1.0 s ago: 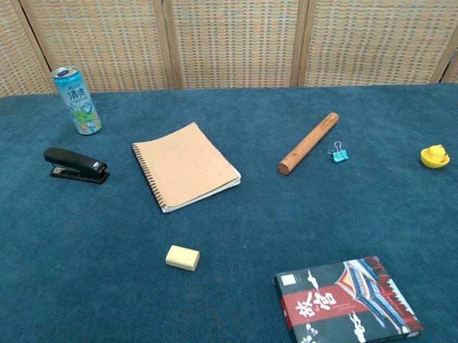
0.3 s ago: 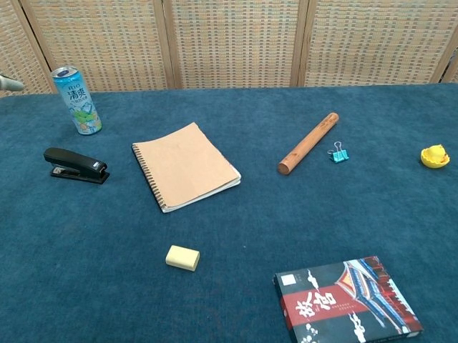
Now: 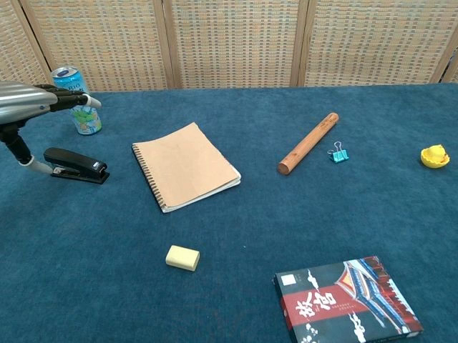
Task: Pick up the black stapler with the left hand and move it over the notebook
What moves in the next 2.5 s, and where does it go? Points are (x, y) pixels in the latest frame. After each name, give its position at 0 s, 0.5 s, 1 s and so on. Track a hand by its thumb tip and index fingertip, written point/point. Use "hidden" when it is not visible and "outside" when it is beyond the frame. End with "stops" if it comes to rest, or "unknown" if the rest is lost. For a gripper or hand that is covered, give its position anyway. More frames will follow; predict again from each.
black stapler: (77, 166) (77, 166) (79, 161) (114, 133) (182, 112) (174, 131)
left robot hand: (52, 171)/(100, 105) (74, 179)/(91, 157) (82, 171)/(89, 154) (113, 141)/(120, 122) (175, 119)/(187, 102) (165, 134)/(182, 123)

